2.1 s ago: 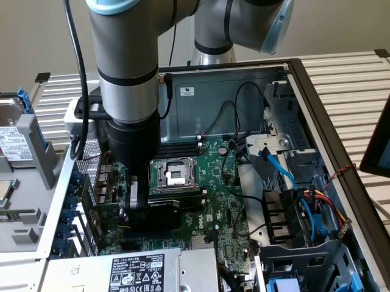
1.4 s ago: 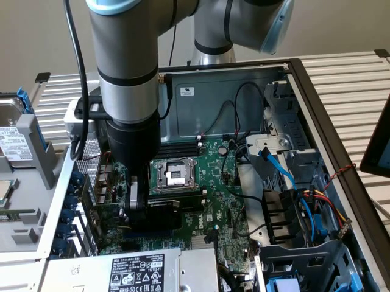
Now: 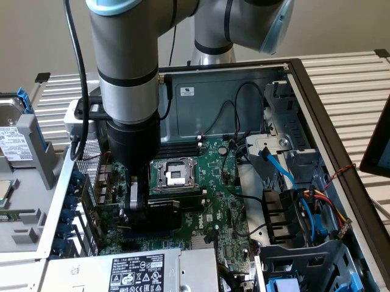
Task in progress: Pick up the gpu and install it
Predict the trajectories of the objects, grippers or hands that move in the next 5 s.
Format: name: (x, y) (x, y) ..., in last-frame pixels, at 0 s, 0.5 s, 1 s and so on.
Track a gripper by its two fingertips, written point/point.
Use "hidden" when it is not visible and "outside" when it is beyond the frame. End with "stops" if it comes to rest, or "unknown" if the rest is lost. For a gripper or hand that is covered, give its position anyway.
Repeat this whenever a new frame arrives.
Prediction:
gripper: (152, 228)/(150, 237) (152, 228)/(150, 237) (152, 228)/(150, 237) (152, 228)/(150, 237) (152, 229)/(151, 237) (152, 229)/(151, 238) (152, 229)/(151, 238) (153, 227)/(150, 239) (152, 220)/(148, 236) (149, 209)/(145, 224) (148, 204)/(144, 219)

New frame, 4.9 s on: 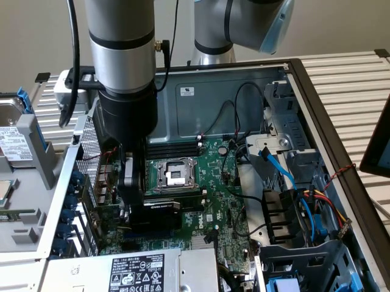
gripper: (148, 204)/(144, 219) (148, 202)/(144, 218) (147, 201)/(144, 217) (147, 201)/(143, 216) (146, 198)/(142, 213) (144, 200)/(142, 210) (141, 205)/(141, 206) (141, 208)/(141, 208) (140, 208)/(140, 209) (139, 210)/(139, 210) (140, 212)/(140, 212)

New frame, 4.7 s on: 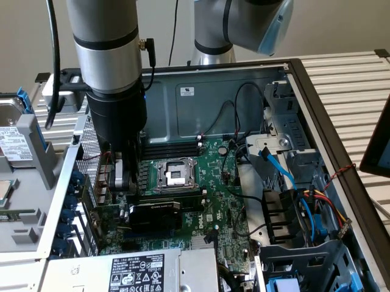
gripper: (139, 211)/(139, 211) (140, 212)/(140, 213) (140, 213)/(140, 213) (141, 214)/(141, 215) (141, 216)/(141, 216) (140, 216)/(140, 216) (138, 208)/(138, 208) (146, 203)/(146, 203) (160, 201)/(160, 201) (163, 203)/(163, 203) (162, 207)/(162, 207)

